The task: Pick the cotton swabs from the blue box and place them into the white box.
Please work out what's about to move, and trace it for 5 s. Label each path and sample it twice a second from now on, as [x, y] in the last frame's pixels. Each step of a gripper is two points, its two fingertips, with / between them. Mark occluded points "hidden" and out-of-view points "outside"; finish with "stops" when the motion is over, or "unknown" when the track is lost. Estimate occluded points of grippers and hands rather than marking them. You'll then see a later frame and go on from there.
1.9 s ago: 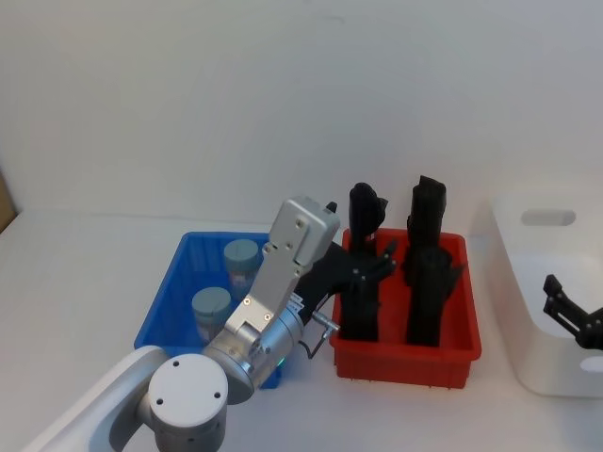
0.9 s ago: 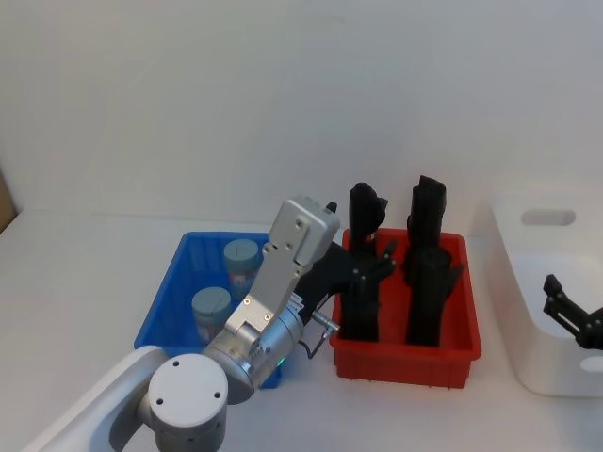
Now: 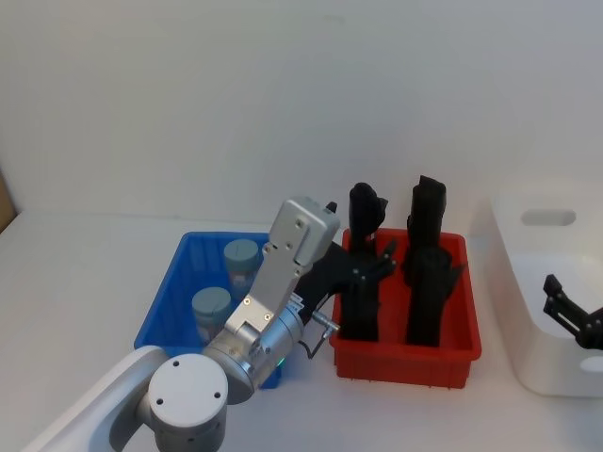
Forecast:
robot's right gripper: [550, 282]/outside [550, 282]/outside [550, 282]/outside [550, 282]/outside [550, 282]/outside [529, 281]/[596, 263] [482, 296]/[540, 271] [447, 303]/[501, 278] [424, 300]/[478, 278] [409, 292]/[462, 270] [395, 284]/[447, 263]

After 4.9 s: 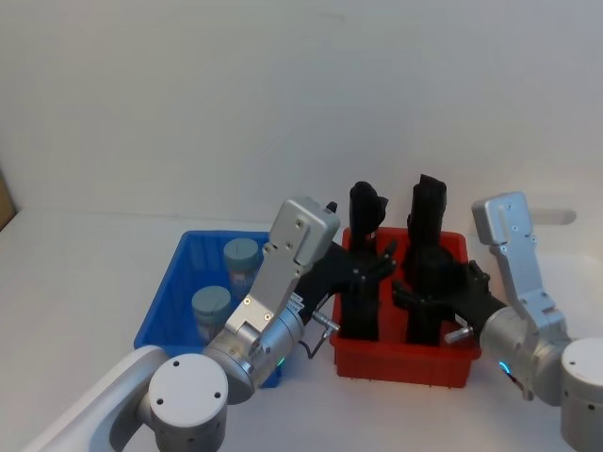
black folded umbrella: [430, 296] [428, 294] [426, 294] [426, 294] [426, 294] [426, 294] [426, 292] [441, 264] [491, 214] [558, 159] [575, 160]
robot's right gripper: [397, 285]/[449, 264] [394, 279]/[438, 263] [403, 274]/[426, 265] [403, 274]/[425, 265] [403, 274]/[424, 265] [403, 274]/[424, 265] [403, 274]/[424, 265] [412, 246]/[435, 237] [464, 181]/[491, 174] [550, 120]/[583, 115] [565, 126]/[597, 121]

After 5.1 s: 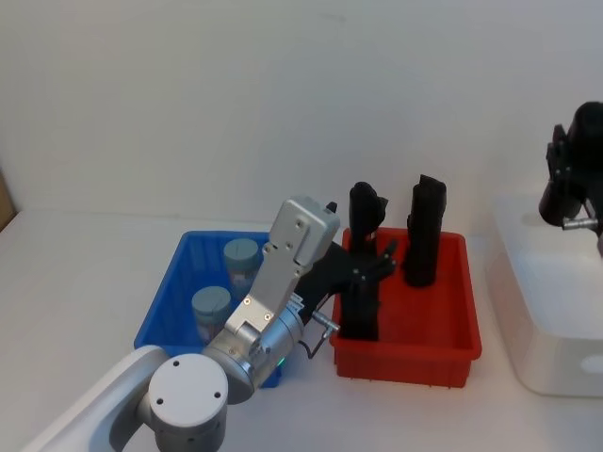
black folded umbrella: [574, 164] [584, 183] [582, 256] [562, 287] [547, 282] stops
robot's left gripper: [333, 212]/[389, 247] [333, 212]/[389, 247] [333, 212]/[389, 247] [303, 201]/[361, 235] [227, 205]/[288, 233] [219, 214]/[280, 240] [232, 239]/[290, 262] [211, 261]/[268, 280] [200, 275]/[257, 293] [184, 287]/[241, 301] [176, 293]/[233, 305]
robot's right gripper: [561, 132]/[593, 126] [568, 151]/[599, 145] [558, 161]/outside [556, 164]/outside stops

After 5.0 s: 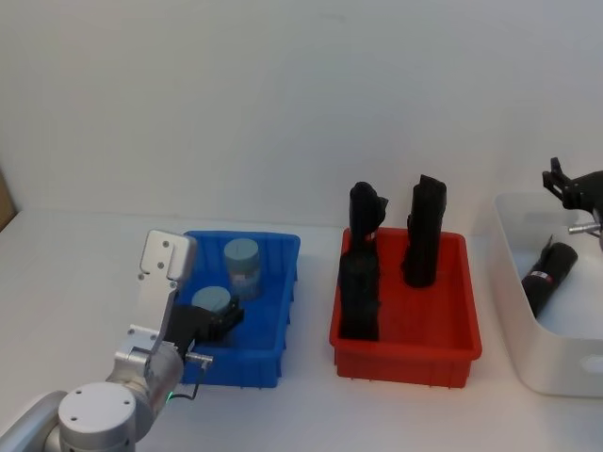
cotton swab jar with teal lid: [214, 316] [213, 316] [212, 316] [211, 315] [206, 315] [206, 314] [216, 295] [229, 236] [243, 178] [267, 147] [290, 140]
robot's left gripper: [176, 293]/[233, 305] [175, 295]/[231, 307] [179, 296]/[233, 309] [180, 293]/[232, 308] [188, 294]/[224, 305] [188, 294]/[224, 304] [197, 275]/[233, 288] [191, 221]/[230, 236] [204, 144]/[244, 163] [250, 117]/[289, 139] [272, 109]/[310, 132]
robot's right gripper: [557, 165]/outside [557, 165]/outside [557, 165]/outside [557, 165]/outside [557, 165]/outside [556, 165]/outside [557, 165]/outside [546, 161]/outside [509, 155]/[576, 131] [459, 162]/[518, 127] [400, 186]/[449, 139]

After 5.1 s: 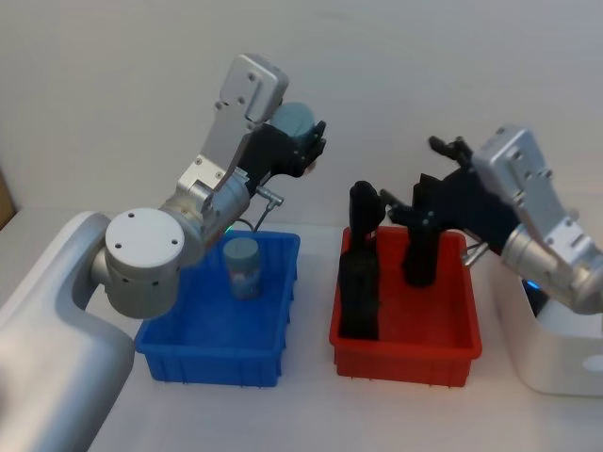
cotton swab jar with teal lid: [294, 139] [322, 138] [326, 155] [297, 146] [281, 137] [262, 135] [260, 151] [272, 155] [282, 160] [287, 170] [290, 167]
robot's left gripper: [277, 108]/[315, 131] [307, 107]/[344, 131] [313, 124]/[350, 149] [281, 117]/[318, 144] [273, 91]/[310, 118] [247, 101]/[284, 127] [241, 124]/[278, 148] [256, 122]/[294, 147] [267, 131]/[304, 156] [275, 145]/[312, 169] [275, 138]/[312, 162]
robot's right gripper: [389, 192]/[435, 143] [323, 227]/[357, 169] [284, 236]/[316, 178] [294, 240]/[324, 182] [299, 269]/[324, 209] [319, 231]/[352, 174] [336, 188]/[377, 133] [329, 190]/[368, 134] [323, 192]/[361, 136] [315, 198]/[350, 142] [308, 218]/[341, 161]

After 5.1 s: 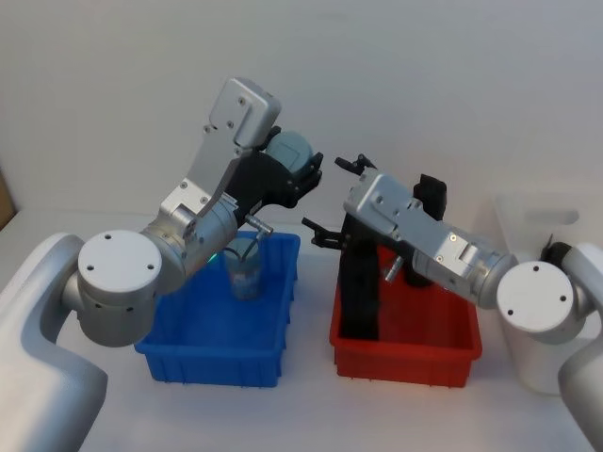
cotton swab jar with teal lid: [290, 166] [295, 175] [300, 175] [305, 172] [306, 173] [307, 174] [323, 166] [349, 153] [375, 141] [431, 129] [505, 136]
robot's left gripper: [276, 138]/[314, 162] [281, 147]/[318, 172] [287, 148]/[323, 173] [292, 146]/[329, 171] [294, 148]/[330, 173] [294, 148]/[330, 174] [290, 147]/[333, 177] [285, 144]/[338, 181] stops
robot's right gripper: [308, 220]/[340, 163] [306, 222]/[337, 165] [305, 221]/[336, 165] [304, 212]/[336, 157] [303, 199]/[335, 146] [307, 187]/[328, 151] [308, 184]/[329, 149] [317, 178]/[340, 142] [365, 154]/[391, 122] [431, 142]/[464, 115] [504, 149]/[542, 128]

